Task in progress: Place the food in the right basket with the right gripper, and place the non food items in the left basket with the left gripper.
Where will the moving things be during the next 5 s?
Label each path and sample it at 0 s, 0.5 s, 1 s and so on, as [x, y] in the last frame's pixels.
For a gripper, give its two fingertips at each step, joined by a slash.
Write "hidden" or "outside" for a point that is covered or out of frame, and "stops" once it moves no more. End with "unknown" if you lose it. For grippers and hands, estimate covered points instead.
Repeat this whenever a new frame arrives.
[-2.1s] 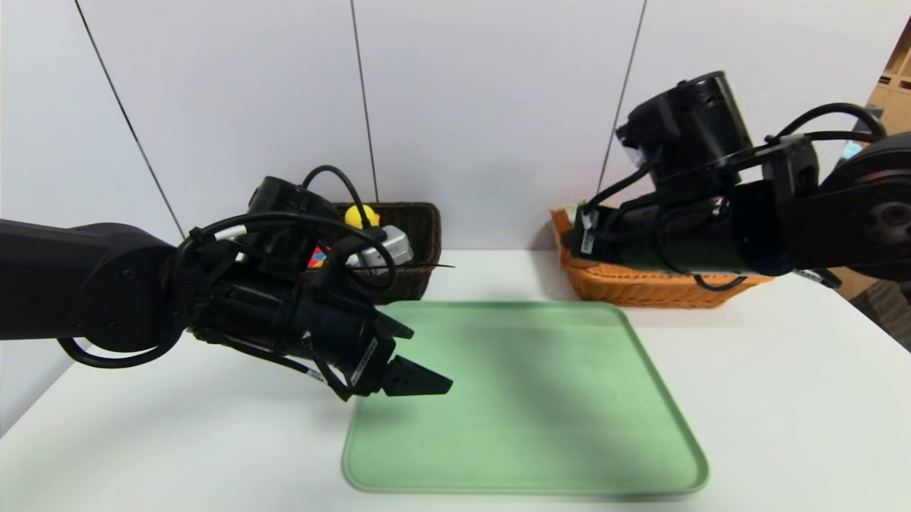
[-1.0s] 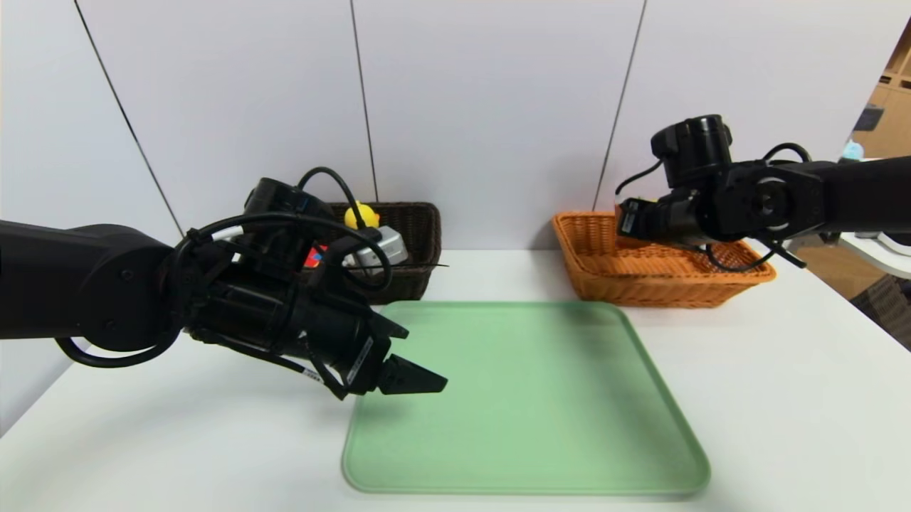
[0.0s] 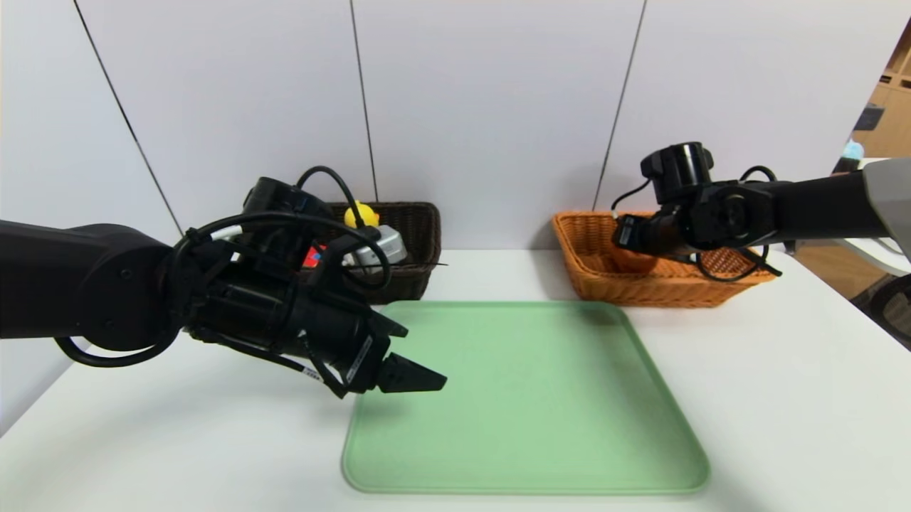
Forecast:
robot's left gripper: [408, 325]/[450, 373] [407, 321]/[449, 368] [400, 306]/[442, 354] [386, 291]/[429, 345] [359, 298]/[399, 369] [298, 332]/[333, 436] [196, 341]/[250, 426] [83, 379]/[158, 453] [7, 417]/[104, 481] outside/[78, 511] outside
robot's right gripper: [625, 225]/[671, 234] [621, 218]/[678, 230] [610, 206]/[677, 218] [600, 221]/[678, 230] [665, 284]/[746, 281] [794, 367]/[871, 347] outside outside outside outside outside

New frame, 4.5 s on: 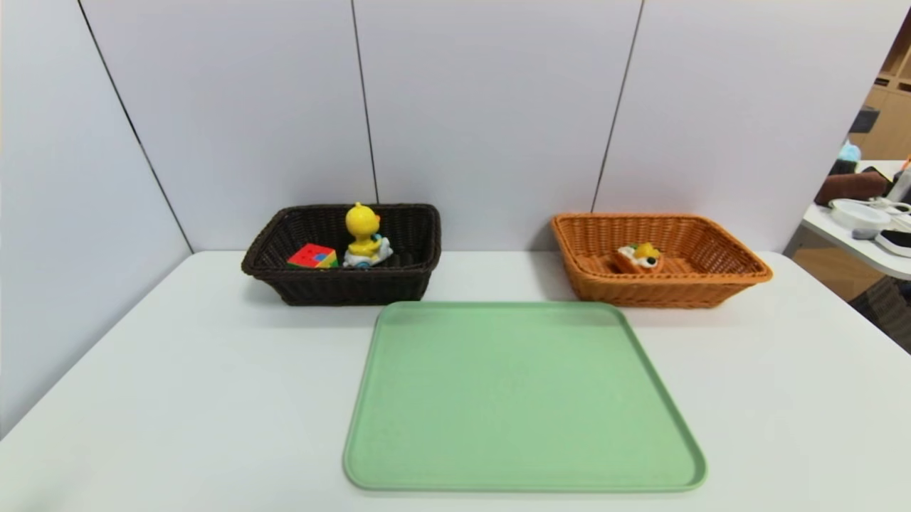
robot's left gripper: outside outside outside outside outside/[38, 505] outside outside outside outside outside outside

